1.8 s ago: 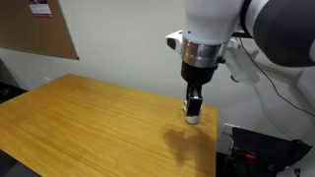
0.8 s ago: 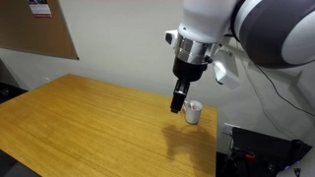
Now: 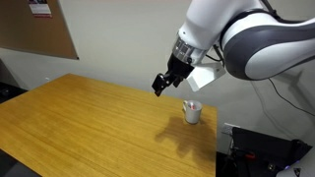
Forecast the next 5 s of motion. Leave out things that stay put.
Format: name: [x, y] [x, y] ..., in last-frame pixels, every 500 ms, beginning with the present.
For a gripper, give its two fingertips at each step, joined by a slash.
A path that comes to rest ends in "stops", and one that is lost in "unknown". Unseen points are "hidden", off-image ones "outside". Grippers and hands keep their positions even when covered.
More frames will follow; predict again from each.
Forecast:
gripper: [173, 86]/[157, 94] [179, 77]/[161, 82] [184, 77]/[165, 81] [190, 83]/[172, 84] [197, 83]/[179, 83] [199, 84]/[181, 84] [199, 85]/[181, 85] [203, 87]/[185, 87] [204, 92]/[188, 93] [201, 94]/[190, 95] [200, 97]/[189, 98]

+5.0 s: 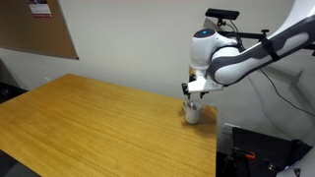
gripper: [200, 97]/[189, 98] [200, 99]/[191, 99] [202, 101]/[193, 101] [200, 103]/[193, 103] [199, 103]/[191, 104] [198, 103]/[191, 104] [197, 104]/[190, 106] [197, 105]/[190, 106] [197, 106]/[190, 107] [193, 106]/[190, 107] [193, 104]/[190, 105]

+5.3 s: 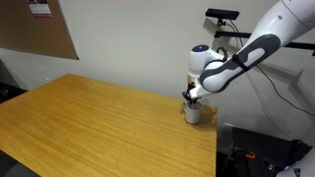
red and white marker: [194, 110] [196, 106] [196, 100] [192, 102] [187, 110] [181, 118] [183, 128] [184, 137] [180, 128] hidden hidden
gripper: [194, 102]/[191, 103] [197, 99]/[194, 100] [198, 92]/[195, 92] [196, 90]/[193, 90] [190, 95]/[187, 95] [184, 106]/[180, 106] [182, 119]/[179, 120] [183, 125]/[180, 127] [180, 120]/[178, 123] [172, 118]/[170, 122] [170, 122]/[168, 125]

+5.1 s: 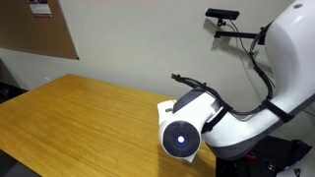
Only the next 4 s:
gripper: [170, 123]/[168, 126] [171, 129]/[170, 132] [173, 131]/[170, 136] [173, 123]/[166, 138] [177, 109]/[166, 124] [183, 97]/[169, 109] [186, 93]/[174, 107] [185, 92]/[178, 108] [185, 93]/[179, 110]

